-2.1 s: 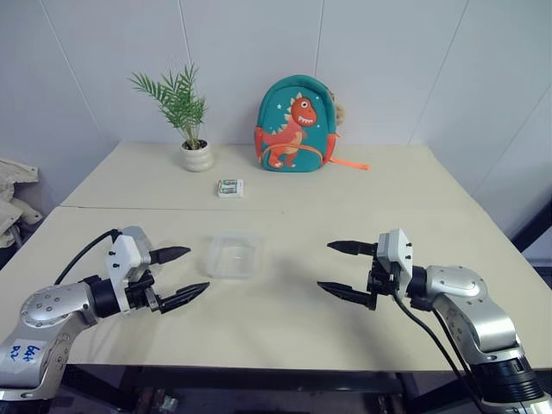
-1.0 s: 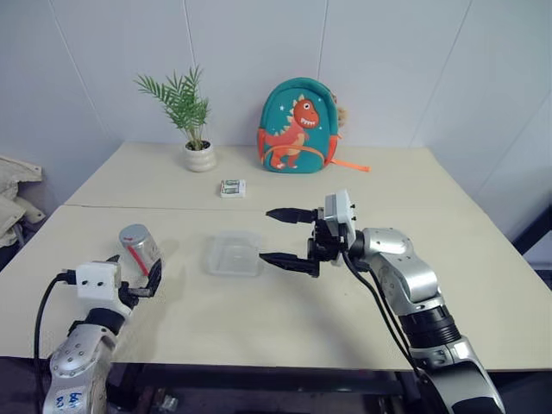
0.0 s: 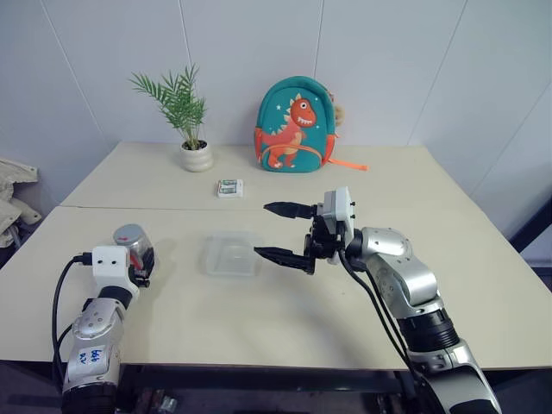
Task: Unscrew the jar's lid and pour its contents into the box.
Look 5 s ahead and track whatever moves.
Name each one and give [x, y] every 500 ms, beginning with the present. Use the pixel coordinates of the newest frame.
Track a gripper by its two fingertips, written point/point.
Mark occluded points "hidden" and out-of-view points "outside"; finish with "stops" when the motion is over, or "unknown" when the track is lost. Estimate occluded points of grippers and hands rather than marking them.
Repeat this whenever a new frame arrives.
silver can-shaped jar with red stripe: [136, 251] [170, 236] [219, 254] [231, 251] [235, 253] [239, 258] [244, 266] [247, 268] [248, 262] [252, 262] [253, 260]
round gray jar lid: [129, 235] [162, 220] [216, 236] [227, 234] [232, 235] [237, 238] [244, 242] [247, 242] [247, 238] [253, 236] [257, 234]
left gripper: [120, 244]/[152, 248] [159, 231]/[185, 236] [210, 247]/[233, 262] [220, 245]/[240, 264] [227, 247]/[247, 263] [232, 250]/[252, 267] [237, 254]/[255, 274] [240, 255]/[258, 276] [239, 248]/[257, 271] [243, 249]/[262, 267] [244, 246]/[262, 265]
right gripper: [263, 206]/[254, 249] [262, 207]/[253, 249] [244, 217]/[227, 253] [237, 219]/[218, 253] [231, 219]/[215, 247] [232, 221]/[224, 250] [236, 225]/[240, 260] [236, 225]/[247, 267] [220, 222]/[227, 267] [238, 209]/[238, 247] [266, 204]/[265, 237]

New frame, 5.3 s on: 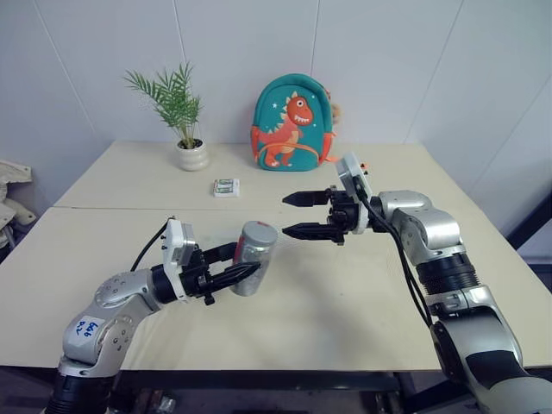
silver can-shaped jar with red stripe: [254, 260] [249, 251] [250, 245] [251, 244] [250, 243] [249, 242] [250, 243] [251, 244] [251, 245] [250, 245] [247, 240]
round gray jar lid: [260, 233] [252, 225] [251, 218] [252, 216] [251, 215] [249, 214] [251, 215] [259, 207] [276, 185] [293, 162] [337, 200]
left gripper: [244, 244]/[261, 264] [240, 237]/[258, 254] [240, 231]/[260, 246] [241, 230]/[260, 244] [241, 228]/[260, 244] [239, 227]/[258, 242] [241, 228]/[260, 244] [242, 230]/[261, 245] [241, 231]/[260, 247] [241, 232]/[260, 248] [238, 227]/[258, 242]
right gripper: [282, 200]/[282, 230] [253, 197]/[254, 230] [237, 191]/[231, 225] [242, 192]/[235, 225] [253, 195]/[248, 226] [266, 193]/[261, 221] [260, 199]/[258, 226] [255, 194]/[254, 220] [270, 173]/[266, 194] [285, 152]/[278, 169] [332, 192]/[321, 204]

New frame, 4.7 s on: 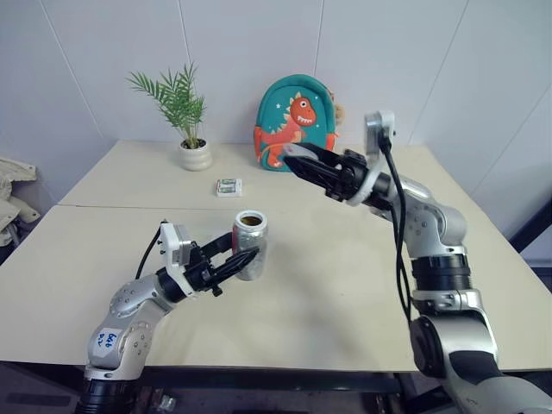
silver can-shaped jar with red stripe: [249, 245] [246, 236] [240, 232] [224, 216] [192, 218] [166, 222] [180, 214] [195, 201] [204, 189] [187, 177] [126, 197]
round gray jar lid: [300, 153] [362, 231] [365, 251] [365, 251] hidden [365, 251] [365, 251] hidden hidden hidden hidden
small brown pellet: hidden hidden hidden hidden hidden hidden hidden hidden [214, 264] [225, 248] [225, 248]
left gripper: [241, 232]/[260, 248] [235, 223]/[256, 238] [229, 218]/[250, 232] [214, 204]/[235, 216] [181, 206]/[204, 216] [158, 210]/[179, 221] [182, 200]/[191, 221] [193, 191]/[203, 205] [199, 181]/[210, 191] [183, 170]/[197, 183] [110, 189]/[140, 191]
right gripper: [292, 144]/[283, 159] [360, 223]/[347, 235] [371, 235]/[349, 247] [342, 199]/[325, 227] [314, 207]/[309, 250] [306, 214]/[304, 259] [305, 216]/[300, 257] [301, 213]/[291, 251] [297, 210]/[284, 247] [296, 210]/[284, 246] [294, 204]/[282, 240]

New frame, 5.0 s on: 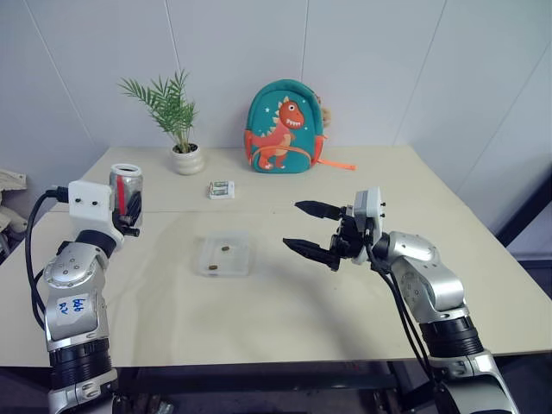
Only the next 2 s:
silver can-shaped jar with red stripe: [126, 197] [120, 225] [119, 232] [120, 242] [120, 253]
left gripper: [110, 189]/[140, 191] [101, 218]/[129, 218] [104, 232]/[135, 238] [108, 253]/[143, 265] [113, 273]/[152, 292]
right gripper: [294, 204]/[282, 240] [292, 201]/[279, 236] [293, 208]/[283, 245] [295, 216]/[288, 255] [296, 225]/[293, 266]

